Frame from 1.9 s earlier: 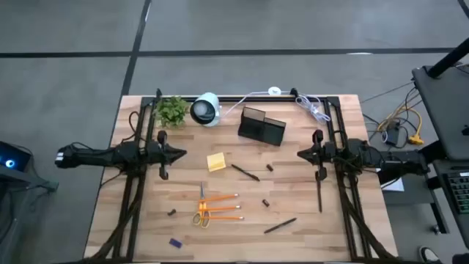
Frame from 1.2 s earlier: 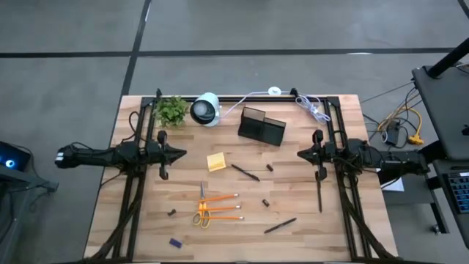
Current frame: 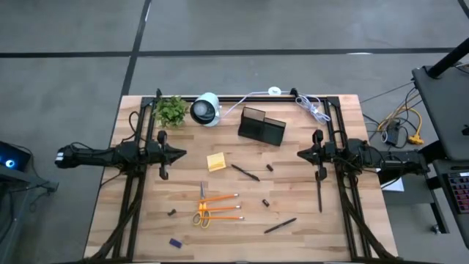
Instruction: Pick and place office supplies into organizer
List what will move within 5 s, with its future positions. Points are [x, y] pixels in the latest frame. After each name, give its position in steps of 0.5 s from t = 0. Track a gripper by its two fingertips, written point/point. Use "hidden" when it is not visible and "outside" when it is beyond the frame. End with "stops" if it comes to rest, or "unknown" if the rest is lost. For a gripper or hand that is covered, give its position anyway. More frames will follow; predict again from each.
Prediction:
robot's left gripper: [186, 153]/[186, 153] [186, 153]/[186, 153] [184, 149]/[184, 149] [178, 137]/[178, 137] [181, 134]/[181, 136] stops
robot's right gripper: [296, 154]/[296, 154] [296, 154]/[296, 154] [298, 152]/[298, 152] [299, 140]/[299, 140] [301, 139]/[300, 137] [289, 148]/[291, 144] [276, 160]/[279, 156] [272, 163]/[277, 159] [263, 166]/[268, 162] [267, 166]/[274, 161] [265, 168]/[273, 161]

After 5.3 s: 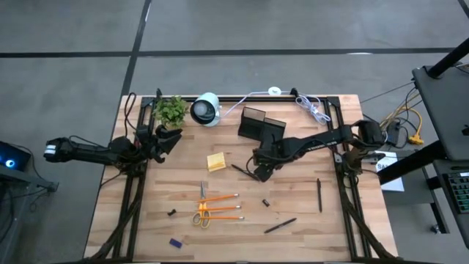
robot's right gripper: [265, 170]/[272, 163] [265, 170]/[272, 164] [266, 168]/[271, 164] [268, 167]/[270, 166] [269, 166]/[269, 166] [267, 165]/[267, 165] [258, 155]/[258, 155] [254, 139]/[254, 139] [250, 129]/[250, 129] stops

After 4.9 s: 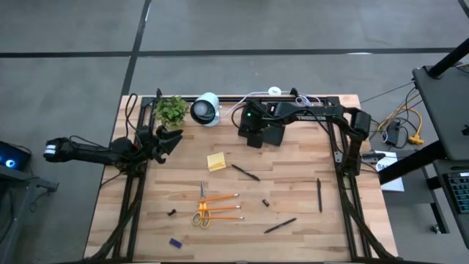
robot's right gripper: [248, 129]/[248, 129] [251, 128]/[251, 128] [255, 132]/[255, 132] [254, 133]/[254, 133] [254, 132]/[254, 132] [254, 135]/[254, 135] [255, 136]/[255, 135] [255, 134]/[256, 131] [255, 133]/[256, 129] [252, 134]/[255, 129] [276, 138]/[281, 136]

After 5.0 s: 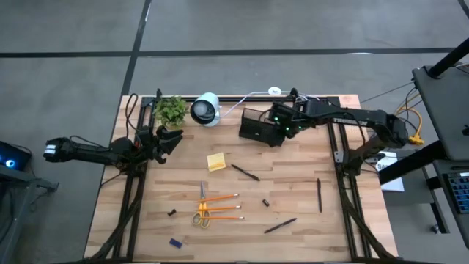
robot's right gripper: [276, 138]/[281, 136] [288, 153]/[298, 148] [303, 172]/[314, 170] [309, 185]/[319, 184] [312, 190]/[323, 189] [315, 190]/[325, 190] [314, 190]/[324, 190] [318, 193]/[323, 192] [320, 193]/[321, 193] [320, 194]/[320, 194] [314, 195]/[315, 195]

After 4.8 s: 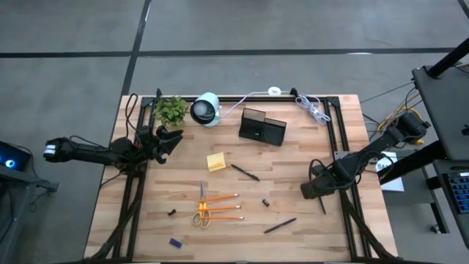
black pen: [320, 198] [307, 190] [294, 182] [281, 175] [276, 160] [270, 145] [269, 137] [268, 129] [263, 122] [261, 111] [262, 106]
robot's right gripper: [318, 195]/[318, 195] [304, 189]/[304, 189] [290, 183]/[290, 183] [279, 172]/[279, 172] [270, 154]/[270, 154] [269, 143]/[269, 143] [269, 131]/[270, 130] [266, 124]/[266, 124] [261, 118]/[261, 118] [260, 108]/[260, 108] [261, 103]/[261, 103]

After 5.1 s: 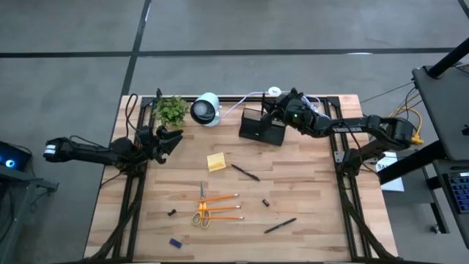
black pen: [262, 106] [258, 108] [259, 113] [260, 114] [260, 114] [260, 114] [256, 117] [251, 118] stops
robot's right gripper: [261, 102]/[261, 102] [256, 104]/[257, 104] [257, 107]/[257, 107] [258, 107]/[258, 107] [258, 107]/[258, 107] [257, 108]/[258, 107] [257, 109]/[259, 107] [257, 107]/[259, 105] [265, 105]/[267, 103] [266, 124]/[269, 119] [263, 151]/[265, 142]

